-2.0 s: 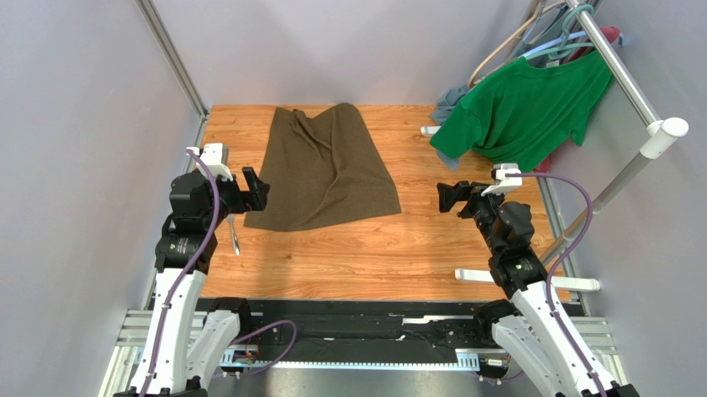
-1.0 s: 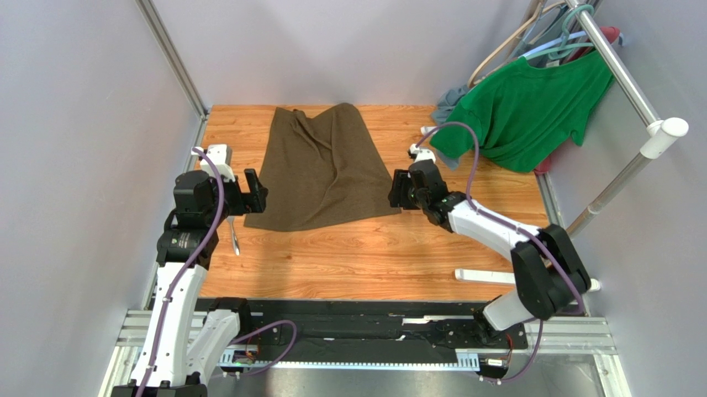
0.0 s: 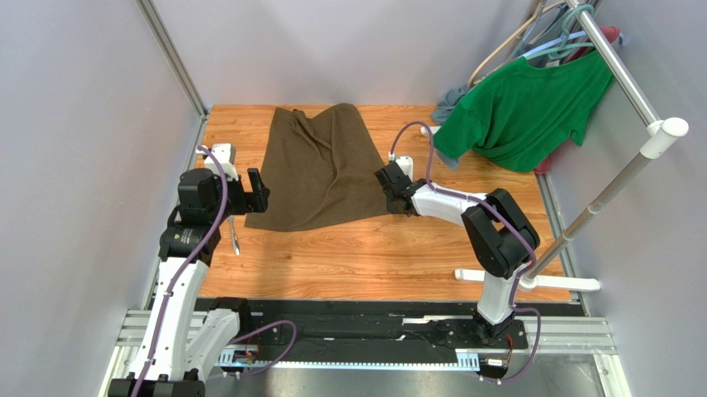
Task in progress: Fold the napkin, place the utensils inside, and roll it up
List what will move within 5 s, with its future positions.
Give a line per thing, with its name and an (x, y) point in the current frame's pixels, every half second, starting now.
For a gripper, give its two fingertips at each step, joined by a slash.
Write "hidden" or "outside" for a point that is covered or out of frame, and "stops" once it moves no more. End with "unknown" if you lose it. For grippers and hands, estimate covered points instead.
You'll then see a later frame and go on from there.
brown cloth napkin: (320, 174) (324, 176) (334, 181) (336, 183) (337, 183) (340, 186) stops
robot's left gripper: (236, 190)/(268, 190) (238, 190)/(270, 190) (239, 190)/(271, 191) (237, 192)/(269, 192) (237, 193)/(269, 193) (246, 193)/(273, 194) (305, 202)/(327, 213) (402, 246)/(411, 261) (421, 251)/(429, 264) (412, 250)/(420, 261) (412, 250)/(420, 261)
robot's right gripper: (397, 207)/(400, 207) (397, 225)/(397, 225) (404, 249)/(404, 249) (387, 228)/(400, 228) (400, 248)/(407, 248) (409, 253)/(418, 254) (418, 244)/(431, 246) (446, 221)/(458, 226) (457, 215)/(469, 221) stops

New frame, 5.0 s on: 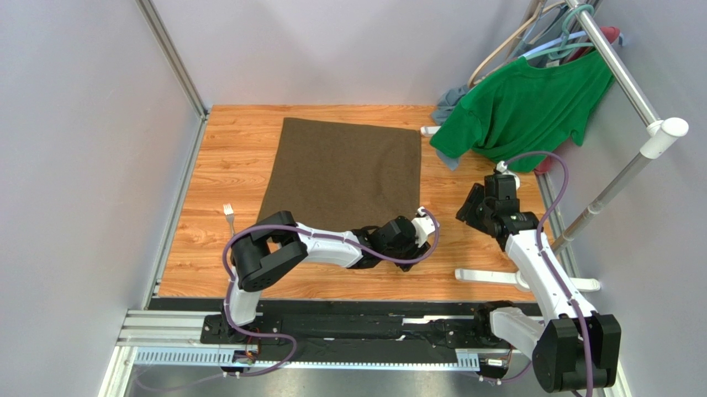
brown cloth napkin: (344, 190) (345, 190) (350, 198) (341, 191) (334, 183) (331, 179) (329, 175) stops
robot's left gripper: (412, 250)/(420, 261) (414, 255)/(415, 256) (416, 264)/(416, 264) (378, 191)/(378, 191) (340, 158)/(340, 158) (324, 145)/(324, 145) (315, 132)/(315, 132) (312, 121)/(312, 121) (309, 123)/(309, 123) (308, 119)/(308, 119) (295, 115)/(313, 124)
robot's right gripper: (459, 214)/(472, 220) (459, 214)/(472, 220) (459, 214)/(472, 221) (459, 211)/(472, 218) (457, 197)/(470, 203) (454, 197)/(467, 203) (453, 199)/(465, 204) (452, 200)/(464, 205) stops

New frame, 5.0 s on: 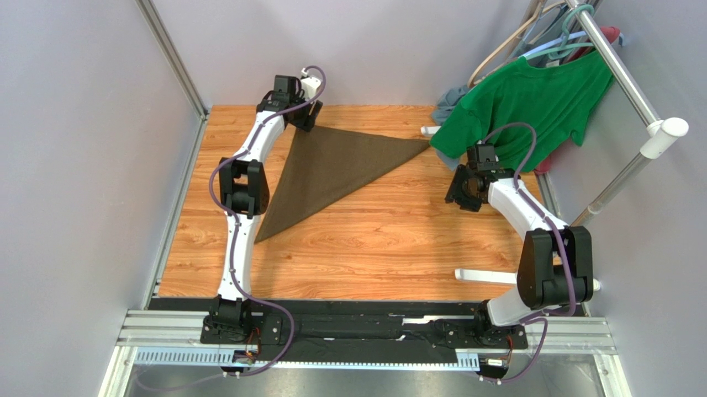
brown cloth napkin: (328, 172) (328, 172) (328, 172) (328, 172) (328, 172) (328, 172) (328, 172) (332, 182) (343, 209) (347, 218) (347, 218)
robot's left gripper: (297, 116)/(312, 124) (288, 105)/(312, 112) (268, 83)/(298, 86) (260, 142)/(290, 145) (260, 144)/(290, 148) (260, 144)/(290, 147) (259, 144)/(289, 147) (259, 144)/(289, 148) (261, 147)/(291, 150) (297, 148)/(316, 152) (321, 157)/(331, 160)
robot's right gripper: (448, 201)/(460, 206) (422, 198)/(434, 204) (370, 196)/(379, 201) (356, 188)/(363, 195) (354, 185)/(360, 191) (353, 184)/(358, 189) (355, 187)/(356, 188) (355, 199)/(355, 199) (371, 238)/(371, 238) (377, 227)/(390, 234) (412, 205)/(427, 212)

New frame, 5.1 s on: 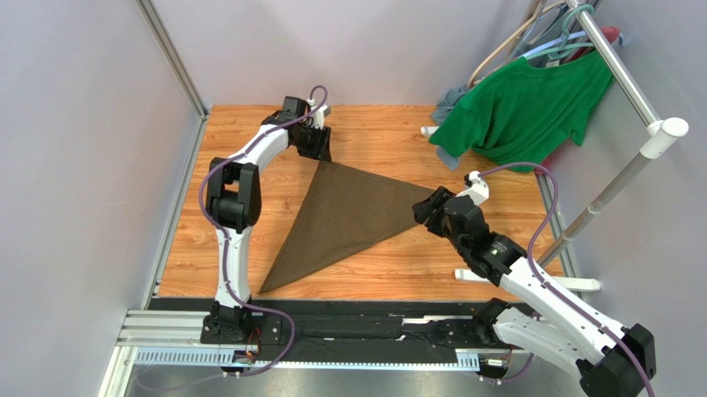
robot's left gripper: (321, 158)/(331, 160) (322, 161)/(331, 163) (322, 163)/(332, 164) (324, 164)/(331, 165) (327, 165)/(327, 165) (329, 163)/(329, 163) (327, 159)/(327, 159) (324, 157)/(324, 157) (321, 153)/(321, 153) (298, 142)/(318, 143) (214, 193)/(236, 186)
robot's right gripper: (414, 207)/(430, 215) (417, 214)/(432, 222) (420, 215)/(434, 224) (420, 216)/(435, 225) (421, 217)/(435, 226) (422, 219)/(436, 228) (424, 219)/(438, 228) (424, 219)/(438, 228) (424, 221)/(438, 230) (422, 223)/(437, 231) (413, 209)/(430, 214)

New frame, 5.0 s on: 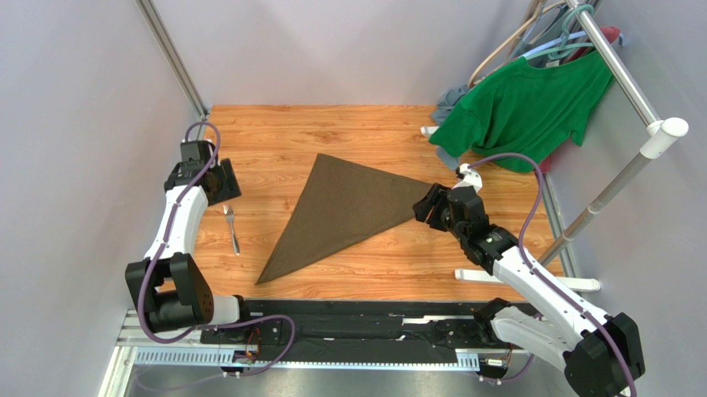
silver fork: (232, 228) (232, 228) (232, 228) (231, 228) (237, 210) (313, 184) (346, 212) (356, 217) (359, 225) stops
robot's left gripper: (215, 201)/(236, 194) (223, 222)/(236, 217) (227, 230)/(235, 227) (230, 229)/(230, 229) (238, 207)/(238, 207) (322, 176)/(322, 176) (348, 212)/(348, 212) (357, 218)/(357, 218) (362, 227)/(362, 227) stops
robot's right gripper: (415, 207)/(431, 212) (426, 196)/(441, 202) (424, 199)/(439, 204) (425, 198)/(440, 204) (426, 201)/(442, 206) (429, 202)/(445, 207) (430, 202)/(445, 208) stops

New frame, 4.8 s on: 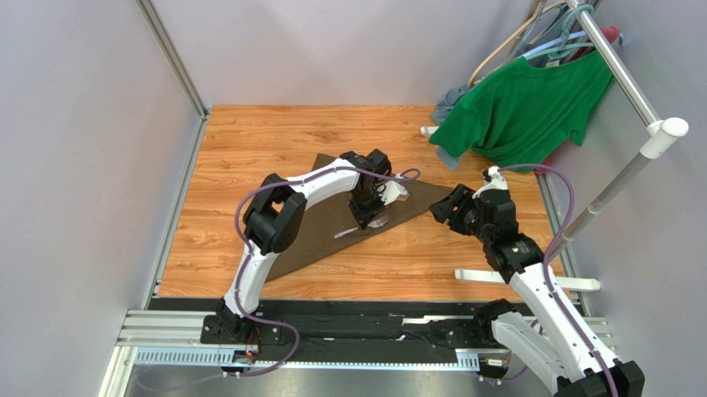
robot's left gripper: (364, 229)/(364, 229) (364, 228)/(364, 228) (363, 227)/(363, 227) (360, 215)/(370, 229) (340, 185)/(357, 202) (296, 169)/(320, 181) (291, 166)/(316, 176) stops
robot's right gripper: (431, 207)/(446, 214) (431, 208)/(446, 215) (431, 209)/(446, 215) (431, 209)/(446, 215) (432, 197)/(448, 204) (444, 186)/(456, 194) (454, 184)/(464, 193) (452, 181)/(461, 188) (453, 180)/(457, 183) (454, 180)/(454, 180) (444, 173)/(444, 173)

